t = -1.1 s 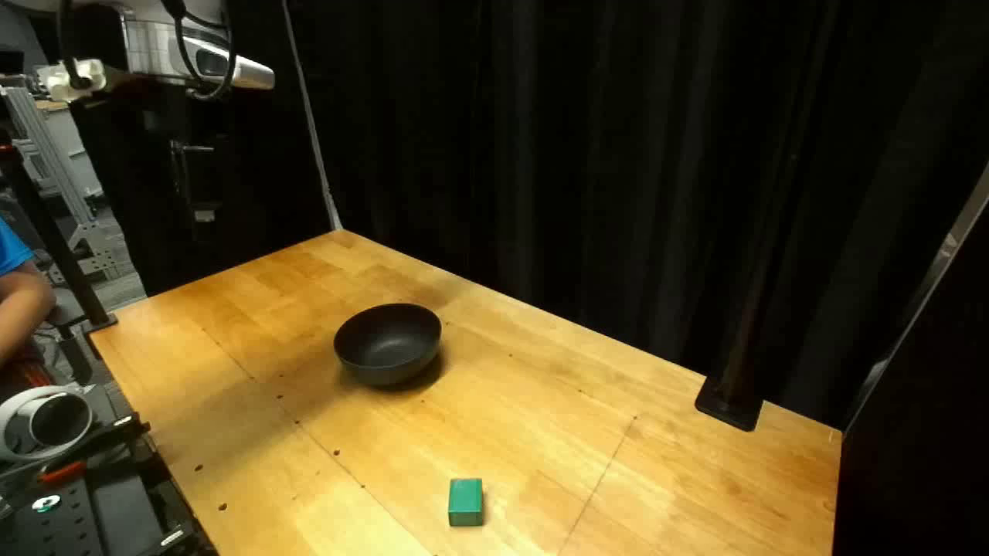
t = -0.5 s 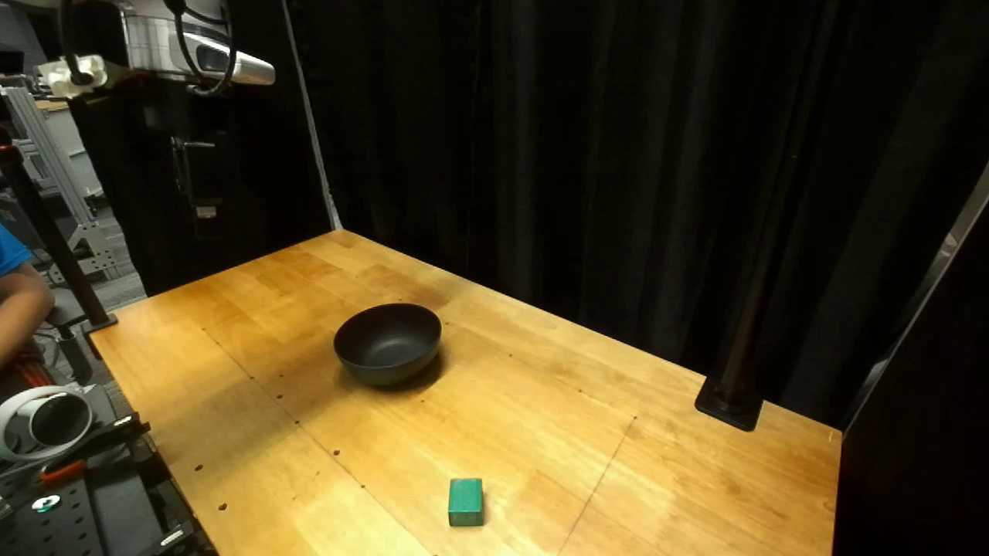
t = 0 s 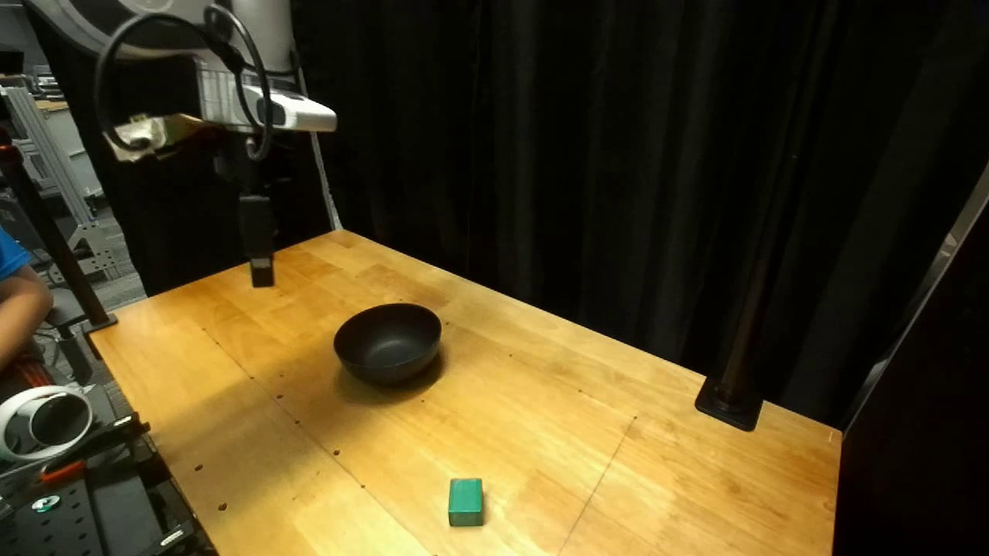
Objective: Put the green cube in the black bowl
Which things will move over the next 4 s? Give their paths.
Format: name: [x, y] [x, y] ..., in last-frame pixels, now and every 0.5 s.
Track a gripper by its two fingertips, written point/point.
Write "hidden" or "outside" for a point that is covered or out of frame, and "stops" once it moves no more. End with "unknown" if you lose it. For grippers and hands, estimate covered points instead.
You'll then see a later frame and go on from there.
green cube: [465, 502] [465, 502] [465, 502] [465, 502] [465, 502] [465, 500] [462, 474] [425, 349] [375, 336]
gripper: [269, 288]/[269, 265] [386, 394]/[399, 353] [428, 481]/[459, 432] [428, 501]/[464, 454] [439, 517]/[477, 469] [456, 526]/[482, 491] [448, 494]/[472, 467] [415, 355]/[440, 336] [366, 295]/[396, 278]

